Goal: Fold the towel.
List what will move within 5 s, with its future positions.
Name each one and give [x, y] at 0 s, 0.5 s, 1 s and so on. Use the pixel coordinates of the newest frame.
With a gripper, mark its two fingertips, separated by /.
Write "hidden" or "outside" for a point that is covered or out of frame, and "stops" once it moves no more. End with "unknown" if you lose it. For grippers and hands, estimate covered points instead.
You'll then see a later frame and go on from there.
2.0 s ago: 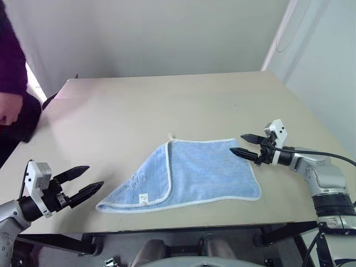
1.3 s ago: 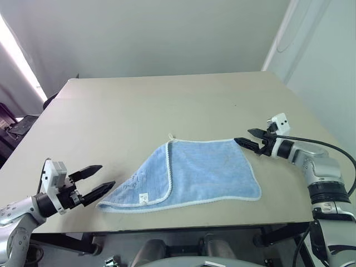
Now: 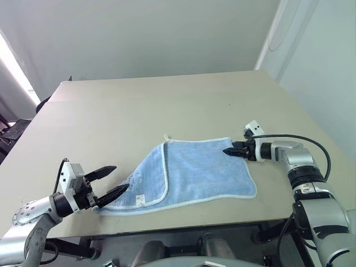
light blue towel: [185, 176] [185, 176] [185, 176] [185, 176] [180, 174] [178, 133] [186, 110] [180, 151] [177, 166] stops
left gripper: [117, 167]/[129, 184] [129, 171]/[141, 190] [154, 180]/[164, 203] [160, 192]/[163, 198] [128, 162]/[129, 163] [113, 109]/[114, 111] [114, 107]/[115, 109] [106, 151]/[107, 153] [102, 169]/[103, 170] [105, 165]/[106, 167] [103, 163]/[108, 164]
right gripper: [222, 151]/[232, 144] [226, 147]/[229, 146] [225, 147]/[228, 147] [226, 147]/[228, 147] [233, 141]/[235, 140] [242, 106]/[244, 105] [255, 93]/[257, 93] [253, 138]/[255, 138] [248, 159]/[249, 158] [241, 151]/[242, 150] [233, 149]/[242, 142]

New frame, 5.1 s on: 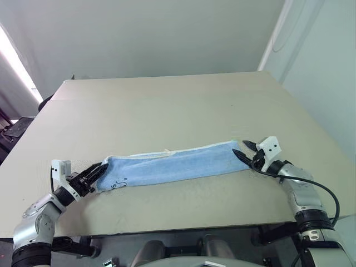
light blue towel: [176, 166] [177, 166] [175, 166] [168, 166] [162, 165] [166, 163] [172, 163] [177, 162] [179, 162] [180, 162] [195, 157]
left gripper: [102, 162]/[108, 164] [109, 156]/[118, 160] [124, 156]/[132, 163] [136, 162]/[144, 172] [134, 163]/[142, 173] [126, 161]/[135, 170] [123, 160]/[132, 168] [119, 159]/[129, 167] [117, 159]/[128, 166] [118, 162]/[129, 169] [120, 162]/[131, 169]
right gripper: [232, 149]/[243, 141] [240, 148]/[251, 146] [248, 152]/[254, 160] [235, 158]/[241, 167] [219, 148]/[227, 159] [222, 147]/[225, 150] [218, 147]/[220, 149] [213, 147]/[215, 149] [202, 151]/[204, 153] [206, 151]/[207, 153] [245, 137]/[247, 139]

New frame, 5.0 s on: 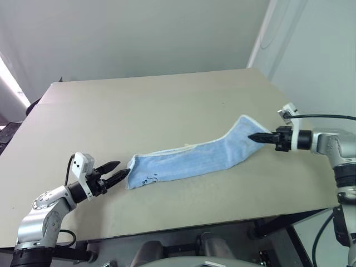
light blue towel: [196, 157] [199, 159] [189, 160] [183, 163] [176, 166] [176, 166] [179, 165] [179, 167] [172, 168] [164, 169] [158, 169]
left gripper: [120, 162]/[131, 169] [123, 162]/[132, 170] [123, 163]/[132, 170] [123, 164]/[132, 171] [123, 165]/[132, 171] [126, 172]/[133, 172] [144, 169]/[141, 172] [143, 173]/[142, 174] [148, 172]/[147, 173] [156, 170]/[156, 172] [165, 166]/[164, 168]
right gripper: [248, 136]/[250, 138] [250, 141]/[252, 142] [227, 141]/[230, 139] [210, 147]/[213, 141] [192, 154]/[197, 143] [179, 161]/[184, 150] [181, 157]/[187, 146] [181, 142]/[189, 132] [190, 142]/[198, 134] [198, 143]/[207, 137] [206, 145]/[215, 140]

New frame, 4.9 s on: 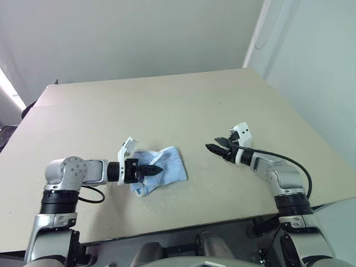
light blue towel: [158, 170] [160, 169] [160, 169] [160, 169] [160, 169] [160, 169] [160, 169] [159, 169] [185, 146] [225, 128] [230, 132]
left gripper: [163, 169]/[162, 170] [173, 156]/[170, 159] [153, 145]/[160, 151] [148, 148]/[158, 159] [148, 151]/[159, 163] [148, 153]/[159, 167] [143, 153]/[155, 166] [141, 153]/[153, 165] [138, 150]/[150, 162] [136, 144]/[148, 155] [135, 145]/[147, 157]
right gripper: [205, 145]/[214, 139] [207, 146]/[216, 141] [205, 146]/[215, 141] [198, 149]/[207, 145] [188, 154]/[194, 153] [177, 159]/[181, 161] [172, 162]/[176, 164] [168, 166]/[171, 167] [192, 144]/[194, 146] [230, 127]/[232, 129] [232, 130]/[237, 134]

